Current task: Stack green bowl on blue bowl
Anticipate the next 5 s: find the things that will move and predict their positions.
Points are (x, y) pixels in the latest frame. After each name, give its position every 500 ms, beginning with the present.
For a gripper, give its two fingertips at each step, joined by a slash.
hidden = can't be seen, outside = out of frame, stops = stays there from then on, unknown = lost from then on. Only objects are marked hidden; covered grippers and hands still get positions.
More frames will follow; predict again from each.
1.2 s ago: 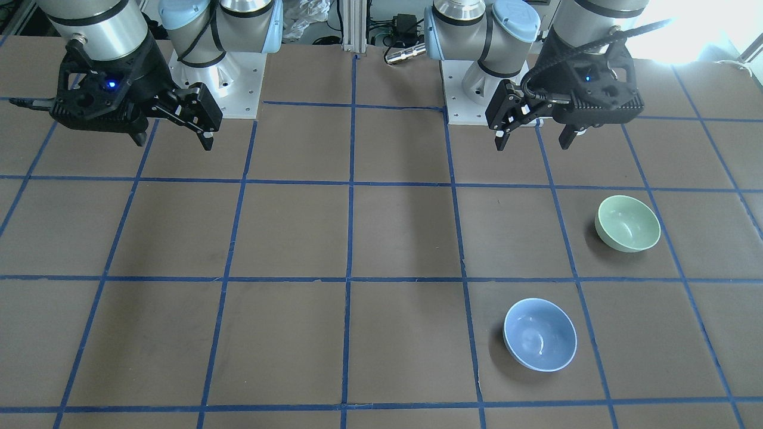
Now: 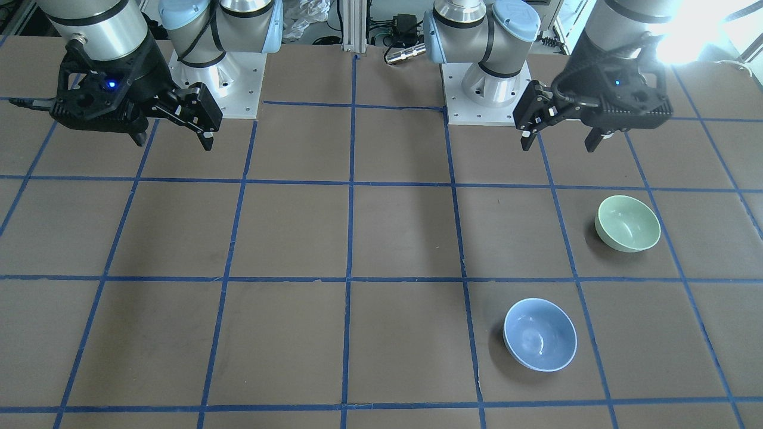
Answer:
green bowl: (627, 224) (627, 224) (627, 224) (627, 224) (627, 224) (637, 229) (648, 235) (624, 259) (589, 289) (555, 317) (546, 323)
robot's left gripper: (580, 148)/(521, 146) (636, 165)/(585, 164) (669, 189)/(627, 188) (673, 209)/(634, 206) (666, 224)/(632, 221) (648, 227)/(640, 226) (665, 234)/(663, 233) (666, 263)/(664, 263) (614, 288)/(612, 288) (584, 315)/(582, 315) (569, 326)/(567, 326)

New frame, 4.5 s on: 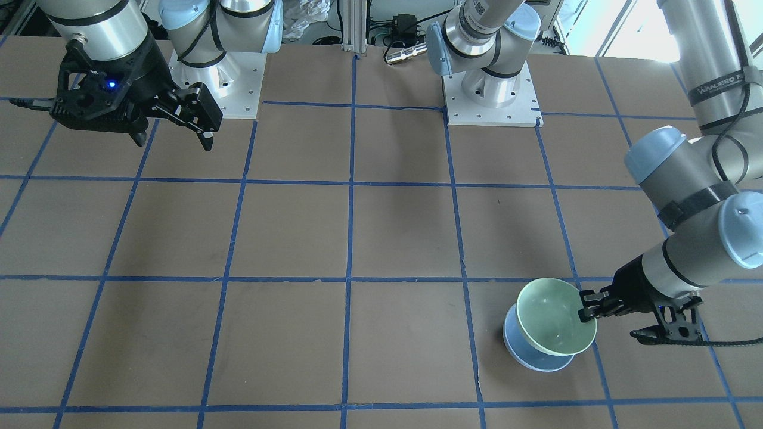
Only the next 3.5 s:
green bowl: (556, 317) (547, 323) (544, 329) stops
robot's left gripper: (586, 313)/(584, 313) (569, 326)/(567, 326) (572, 327)/(570, 327) (586, 329)/(560, 328) (581, 310)/(540, 308) (556, 235)/(502, 232) (555, 152)/(498, 150) (553, 143)/(497, 143)

